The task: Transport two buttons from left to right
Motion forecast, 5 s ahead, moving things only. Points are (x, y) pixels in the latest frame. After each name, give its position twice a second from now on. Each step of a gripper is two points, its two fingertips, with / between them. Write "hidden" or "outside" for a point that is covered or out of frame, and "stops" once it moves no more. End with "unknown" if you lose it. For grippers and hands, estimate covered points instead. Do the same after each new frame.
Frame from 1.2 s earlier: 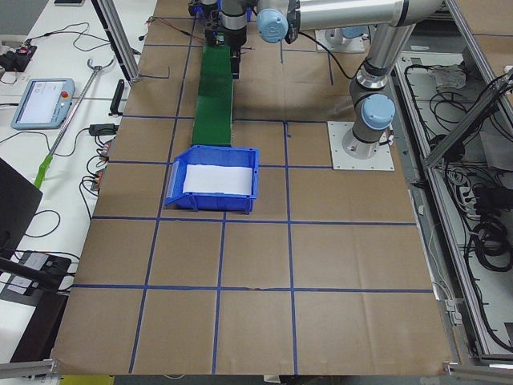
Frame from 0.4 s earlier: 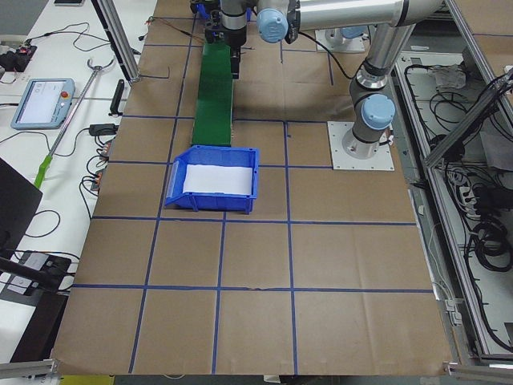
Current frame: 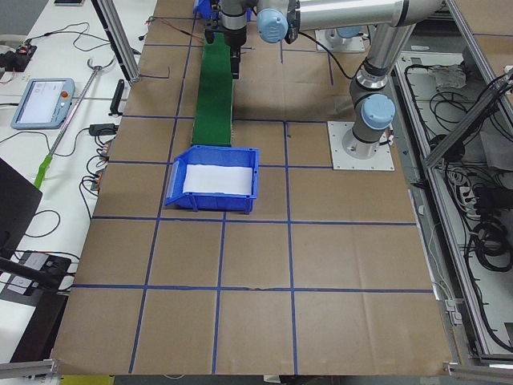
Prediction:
robot's right gripper: outside outside outside outside (214, 2)/outside (214, 1)/outside outside outside outside outside outside

